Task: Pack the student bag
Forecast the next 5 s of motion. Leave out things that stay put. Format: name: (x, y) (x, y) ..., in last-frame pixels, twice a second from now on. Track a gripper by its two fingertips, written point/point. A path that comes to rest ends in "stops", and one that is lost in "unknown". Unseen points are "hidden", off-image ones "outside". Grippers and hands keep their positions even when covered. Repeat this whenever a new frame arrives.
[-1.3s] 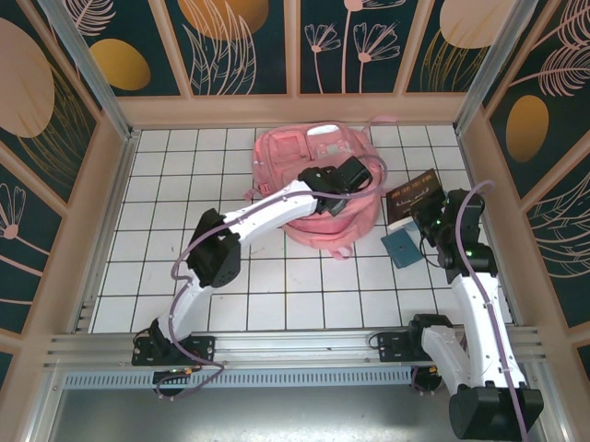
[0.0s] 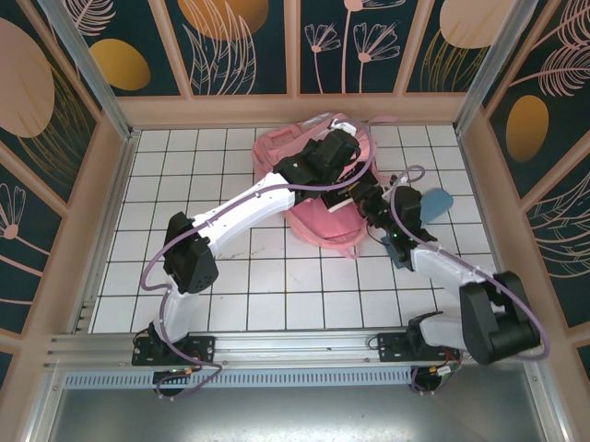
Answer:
robot's left gripper: (323, 146)/(324, 146) (324, 146)/(325, 146) (321, 145)/(322, 146) (313, 169)/(331, 177) (241, 197)/(268, 198) (252, 215)/(269, 218) (260, 219)/(272, 223) (270, 215)/(278, 219) (275, 216)/(275, 216) (272, 223)/(273, 223) (268, 212)/(277, 217)
robot's right gripper: (351, 186)/(352, 189) (334, 163)/(336, 168) (342, 179)/(349, 192) (389, 206)/(396, 220) (355, 196)/(367, 209) (329, 203)/(338, 213) (330, 188)/(333, 193) (331, 187)/(334, 190) (331, 187)/(334, 190) (333, 186)/(335, 189) (337, 184)/(340, 188)

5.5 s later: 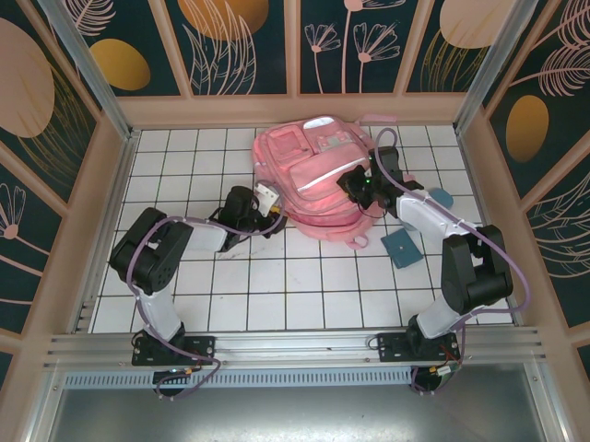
robot's left gripper: (278, 211)/(286, 217) (281, 213)/(286, 217) (283, 214)/(283, 215) (276, 215)/(285, 222) (279, 208)/(286, 213) (283, 211)/(284, 211) (284, 223)/(284, 223) (277, 211)/(286, 217) (286, 210)/(286, 211) (284, 218)/(285, 218) (303, 233)/(303, 233)

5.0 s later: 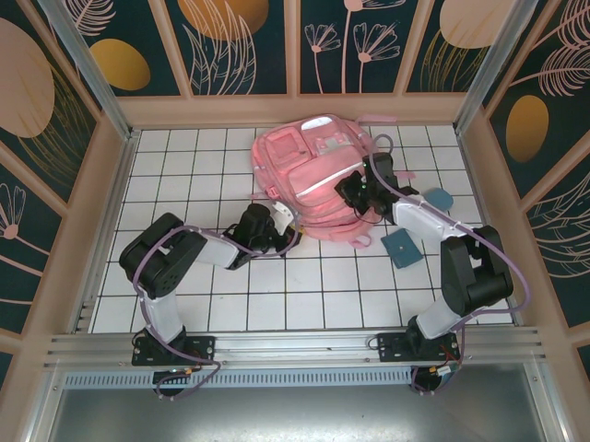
robot's left gripper: (303, 233)/(303, 233) (319, 234)/(326, 241) (278, 220)/(294, 220) (280, 220)/(292, 210) (286, 223)/(294, 214) (291, 217)/(293, 214) (292, 213)/(292, 212) (292, 214)/(292, 213) (291, 214)/(291, 213) (276, 213)/(276, 213) (273, 212)/(273, 212)
robot's right gripper: (337, 189)/(339, 191) (333, 193)/(341, 203) (331, 215)/(345, 220) (315, 235)/(327, 237) (315, 233)/(326, 235) (314, 229)/(324, 231) (321, 226)/(324, 227) (321, 229)/(326, 230) (326, 232)/(328, 232) (368, 231)/(372, 233) (322, 231)/(333, 231)

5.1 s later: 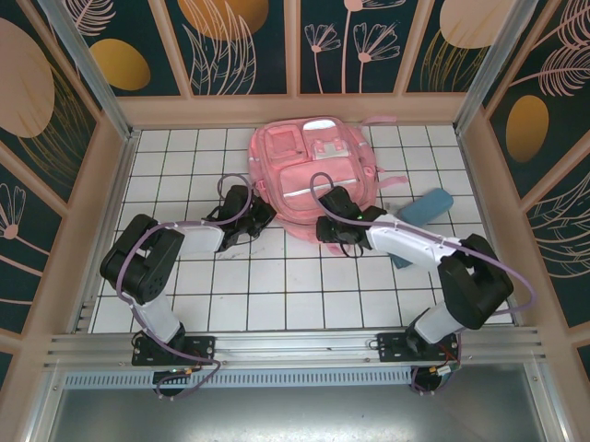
pink backpack: (313, 179) (313, 179) (310, 179) (300, 176) (295, 176) (294, 176) (294, 176) (295, 177) (296, 178) (293, 179) (288, 183)
robot's left gripper: (273, 212)/(273, 212) (272, 212)/(272, 212) (264, 209)/(264, 208) (231, 220)/(243, 206) (246, 229)/(252, 215) (255, 219)/(258, 210) (261, 223)/(264, 214) (267, 220)/(267, 220) (266, 218)/(266, 217) (258, 216)/(258, 216) (250, 228)/(250, 228)
robot's right gripper: (323, 230)/(332, 230) (331, 229)/(331, 229) (347, 221)/(348, 221) (293, 222)/(293, 221) (276, 226)/(276, 226) (274, 228)/(275, 228) (275, 230)/(275, 229) (294, 230)/(294, 230) (332, 218)/(332, 218) (348, 202)/(348, 202) (348, 200)/(350, 200)

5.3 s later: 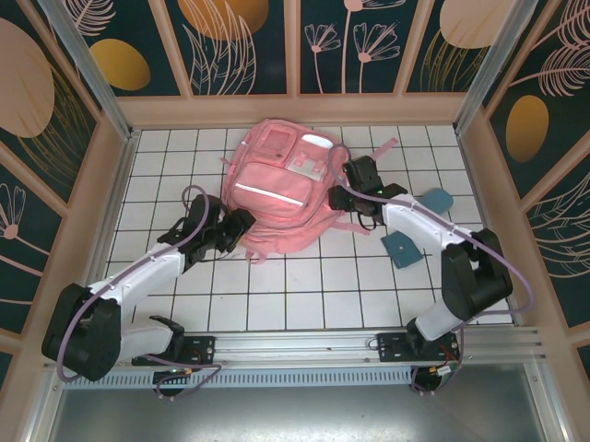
robot's left gripper: (243, 234)/(253, 221) (242, 205)/(261, 200) (277, 198)/(295, 210) (283, 203)/(292, 214) (278, 193)/(280, 194) stops
robot's right gripper: (335, 197)/(352, 197) (320, 200)/(340, 198) (334, 189)/(358, 190) (343, 185)/(367, 188) (333, 182)/(351, 178) (323, 183)/(332, 177) (322, 186)/(326, 183) (329, 184)/(329, 183) (320, 198)/(320, 198) (323, 183)/(335, 178) (320, 186)/(322, 184)

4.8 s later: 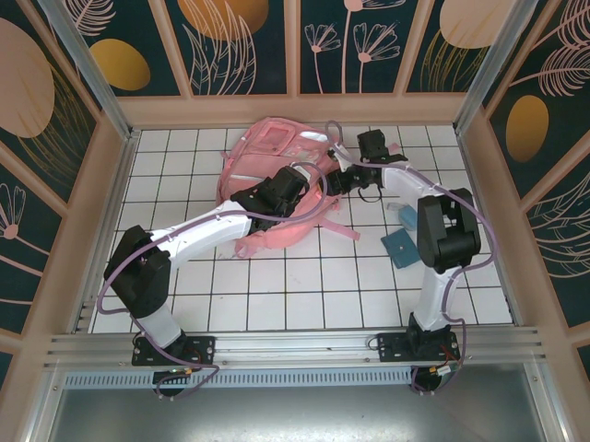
robot's left gripper: (278, 189)/(280, 190) (278, 189)/(280, 190) (278, 192)/(279, 193) (281, 191)/(283, 192) (283, 189)/(284, 190) (283, 189)/(284, 190) (284, 188)/(285, 189) (285, 188)/(287, 189) (286, 189)/(287, 189) (274, 181)/(290, 188) (260, 181)/(279, 196)
robot's right gripper: (319, 187)/(326, 183) (323, 183)/(323, 183) (319, 193)/(320, 193) (323, 192)/(325, 192) (326, 195)/(329, 194) (325, 189)/(337, 185) (326, 189)/(329, 188) (333, 183)/(333, 182) (316, 199)/(316, 199) (318, 203)/(318, 203) (329, 190)/(337, 191)

